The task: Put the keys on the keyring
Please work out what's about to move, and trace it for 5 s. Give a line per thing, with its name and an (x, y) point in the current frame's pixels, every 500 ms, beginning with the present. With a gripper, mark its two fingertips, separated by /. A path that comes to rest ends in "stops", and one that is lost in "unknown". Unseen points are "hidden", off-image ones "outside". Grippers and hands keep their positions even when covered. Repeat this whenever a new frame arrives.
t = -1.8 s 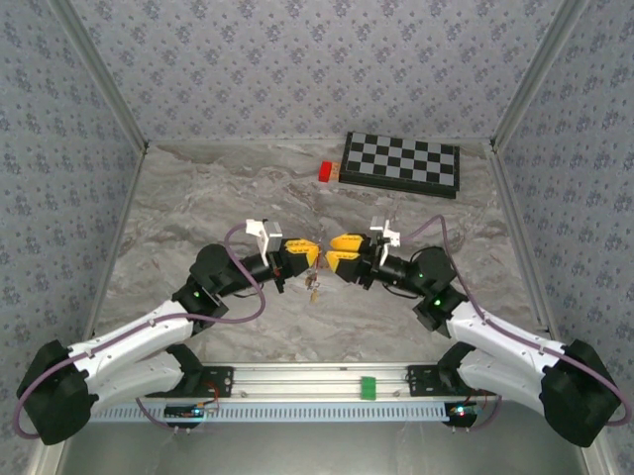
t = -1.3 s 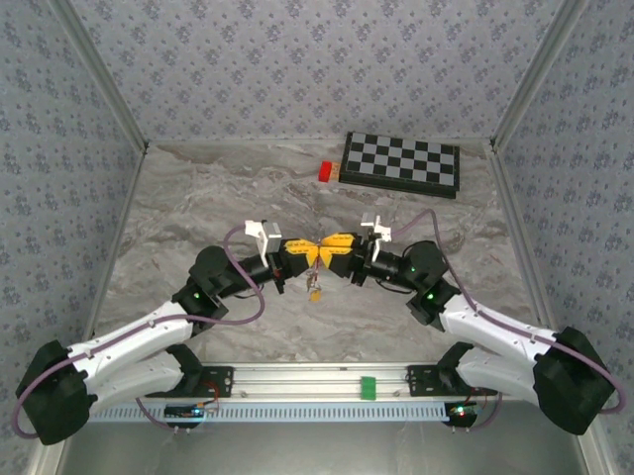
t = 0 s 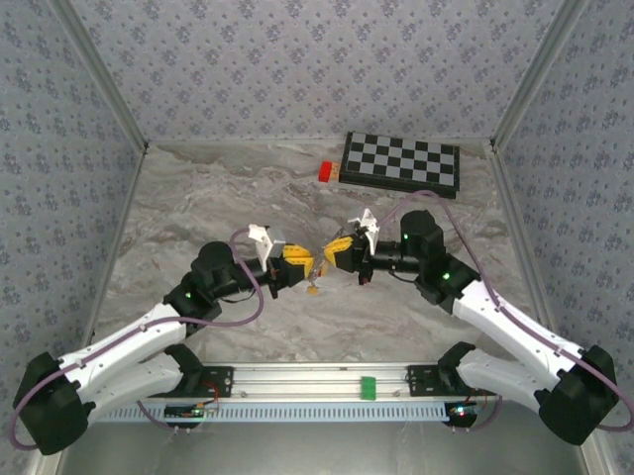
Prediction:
metal keyring with red grip: (329, 253) (325, 265) (320, 269) (319, 273) (321, 278) (322, 273) (320, 266) (320, 267) (321, 268) (317, 264) (313, 258)
key with yellow tag: (312, 286) (315, 300) (321, 308) (318, 312) (314, 316) (318, 312) (321, 303) (315, 300) (309, 297) (311, 292) (320, 289)
key with yellow tag: (313, 276) (313, 290) (313, 301) (310, 303) (308, 302) (310, 298) (313, 291) (309, 289) (305, 287) (312, 285) (321, 286)
robot's left gripper: (309, 253)/(313, 259) (307, 261)/(310, 267) (311, 264)/(313, 271) (313, 268)/(315, 275) (316, 274)/(316, 274) (316, 267)/(316, 267) (313, 256)/(313, 256) stops
robot's right gripper: (326, 252)/(326, 252) (324, 267)/(324, 267) (320, 272)/(320, 272) (318, 275)/(318, 275) (319, 277)/(319, 277) (331, 266)/(334, 257) (326, 258)/(328, 251) (322, 261)/(323, 257) (329, 257)/(332, 245) (319, 262)/(321, 253) (317, 259)/(317, 256)

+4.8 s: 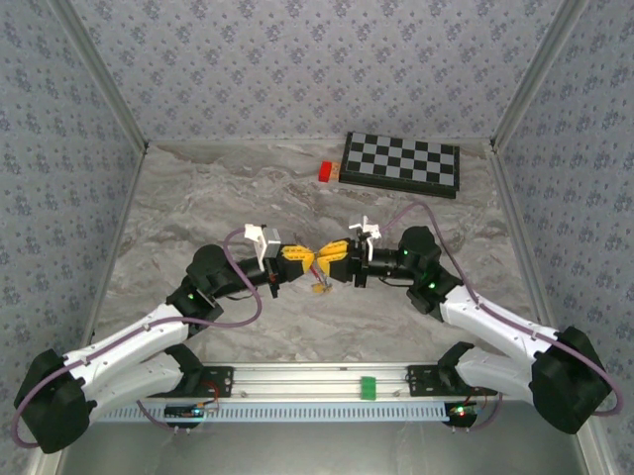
metal keyring with red grip: (311, 257) (316, 258) (328, 265) (323, 270) (320, 274) (325, 274) (323, 259) (320, 259) (323, 262) (330, 261) (329, 261)
key with yellow tag: (319, 287) (322, 293) (318, 299) (324, 305) (323, 313) (319, 307) (327, 297) (332, 298) (308, 298) (314, 296) (316, 297)
key with yellow tag: (325, 284) (316, 288) (312, 288) (318, 298) (319, 305) (312, 298) (320, 291) (322, 290) (308, 288) (312, 285) (314, 285)
robot's left gripper: (313, 253)/(313, 254) (313, 254)/(313, 254) (310, 262)/(313, 268) (313, 266)/(315, 272) (316, 268)/(318, 275) (319, 270)/(319, 270) (319, 260)/(319, 260) (318, 257)/(318, 257) stops
robot's right gripper: (318, 261)/(319, 255) (317, 258)/(317, 258) (324, 261)/(324, 261) (323, 272)/(323, 272) (321, 275)/(321, 275) (322, 274)/(322, 270) (329, 263)/(330, 257) (327, 260)/(327, 259) (323, 265)/(324, 260) (334, 257)/(337, 249) (327, 259)/(329, 251)

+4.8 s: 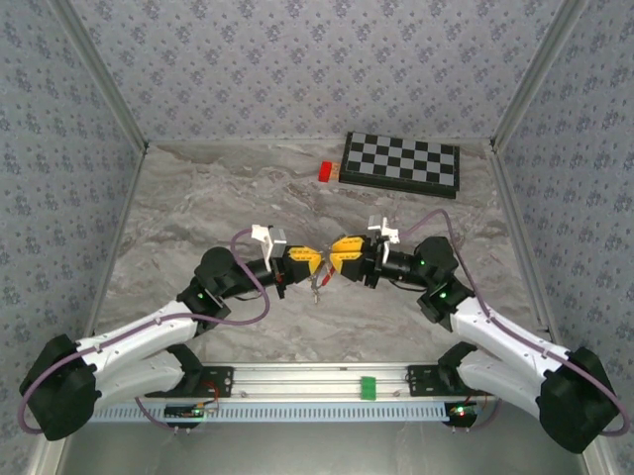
metal keyring with red grip: (330, 261) (328, 260) (319, 262) (321, 263) (324, 270) (324, 281) (323, 284) (324, 284) (321, 269) (319, 264) (316, 262)
key with yellow tag: (316, 296) (317, 298) (319, 301) (315, 302) (314, 308) (313, 317) (309, 318) (312, 318) (313, 306) (320, 302) (313, 300)
key with yellow tag: (314, 284) (315, 287) (317, 291) (313, 293) (311, 299) (310, 306) (308, 309) (311, 306) (309, 294) stops
robot's left gripper: (320, 255)/(320, 255) (320, 255)/(320, 255) (320, 252)/(320, 252) (316, 256)/(319, 263) (311, 265)/(314, 272) (311, 272)/(315, 280) (316, 277)/(318, 283) (319, 280)/(319, 280) (316, 265)/(316, 265) (315, 256)/(315, 256) (315, 256)/(315, 256)
robot's right gripper: (331, 256)/(333, 248) (324, 260)/(326, 254) (323, 255)/(323, 255) (328, 256)/(328, 256) (323, 274)/(323, 274) (321, 283)/(321, 283) (320, 284)/(320, 284) (321, 284)/(322, 281) (333, 266)/(336, 258) (327, 260)/(329, 251) (324, 260)/(324, 260)

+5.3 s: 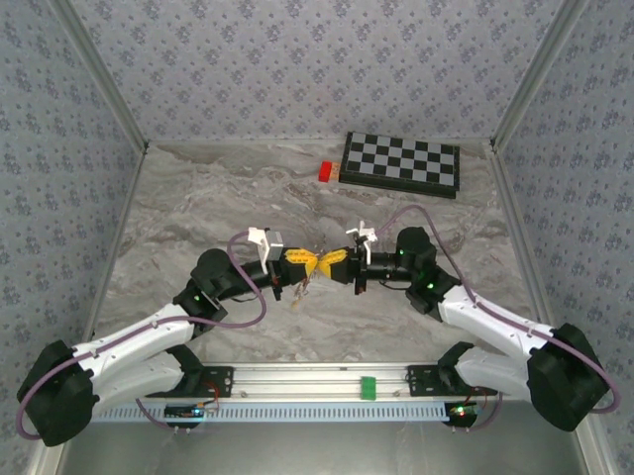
metal keyring with red grip: (314, 265) (318, 260) (317, 259) (318, 260) (319, 262) (320, 266) (322, 278) (320, 281) (319, 280) (317, 268) (322, 259)
key with yellow tag: (296, 300) (320, 296) (324, 296) (324, 297) (318, 300) (322, 306) (313, 315) (315, 320) (320, 317) (343, 297) (349, 278)
key with yellow tag: (299, 290) (311, 288) (318, 290) (315, 291) (311, 290) (317, 297) (310, 304) (312, 310) (318, 307) (333, 293) (342, 276)
robot's left gripper: (316, 257)/(316, 257) (315, 255)/(315, 255) (315, 256)/(315, 256) (317, 256)/(317, 256) (315, 257)/(315, 258) (310, 261)/(313, 270) (310, 272)/(313, 280) (315, 276)/(317, 282) (318, 281)/(318, 281) (319, 265)/(319, 265) (319, 261)/(319, 261)
robot's right gripper: (319, 265)/(319, 265) (325, 266)/(327, 256) (324, 262)/(326, 253) (320, 262)/(321, 256) (319, 260)/(319, 260) (320, 268)/(320, 268) (320, 280)/(320, 280) (319, 282)/(319, 282) (320, 283)/(320, 282) (333, 275)/(337, 264) (341, 263)/(348, 251)

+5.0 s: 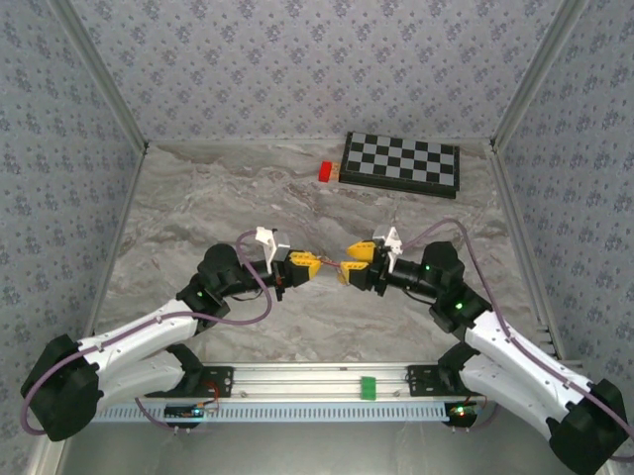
metal keyring with red grip: (322, 259) (325, 263) (323, 271) (325, 265) (326, 259) (327, 266) (328, 271) (328, 267) (329, 267) (334, 263) (325, 242)
key with yellow tag: (349, 278) (325, 294) (337, 306) (324, 302) (321, 298) (332, 301) (339, 305) (337, 306) (332, 302) (324, 294) (310, 260)
key with yellow tag: (342, 276) (314, 290) (326, 296) (317, 292) (313, 290) (327, 295) (333, 297) (328, 295) (329, 293) (322, 284) (311, 252)
robot's left gripper: (319, 261)/(319, 261) (322, 263)/(322, 263) (324, 264)/(324, 264) (326, 263)/(326, 263) (327, 263)/(327, 263) (327, 263)/(327, 263) (327, 264)/(327, 264) (327, 264)/(327, 264) (329, 266)/(329, 266) (316, 249)/(325, 265) (270, 234)/(295, 257)
robot's right gripper: (341, 264)/(348, 252) (347, 257)/(354, 245) (337, 268)/(343, 256) (326, 275)/(331, 262) (323, 273)/(326, 265) (328, 269)/(328, 269) (331, 272)/(331, 272) (336, 266)/(336, 266) (338, 264)/(338, 264) (341, 258)/(341, 258) (329, 244)/(329, 244)

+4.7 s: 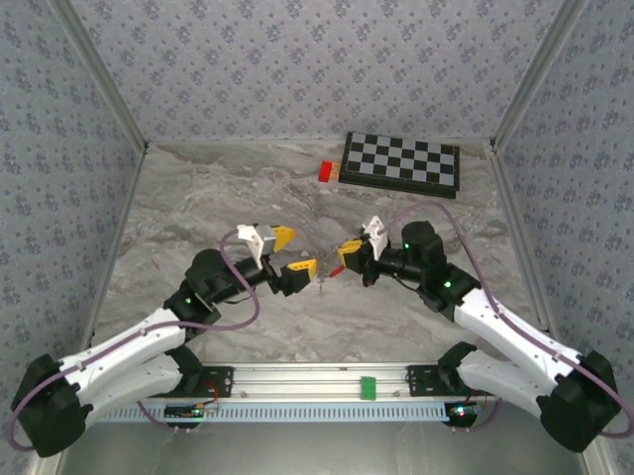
metal keyring with red grip: (336, 260) (317, 229) (302, 202) (302, 196) (306, 219) (309, 227) (313, 232) (316, 238) (317, 240) stops
key with yellow tag: (321, 287) (302, 242) (287, 206) (284, 205) (279, 228) (281, 231) (283, 234) (284, 242) (284, 246) stops
key with yellow tag: (320, 278) (305, 235) (292, 199) (289, 196) (287, 221) (289, 231) (294, 237) (299, 242) stops
robot's left gripper: (296, 233)/(315, 259) (258, 240)/(284, 260) (240, 245)/(267, 264) (237, 248)/(264, 265) stops
robot's right gripper: (339, 251)/(339, 251) (319, 230)/(319, 230) (296, 190)/(296, 190) (299, 189)/(299, 189) (305, 220)/(305, 220) (312, 237)/(312, 237) (317, 248)/(317, 248) (321, 256)/(322, 256) (324, 266)/(326, 265) (328, 272)/(329, 272) (332, 283)/(337, 282)

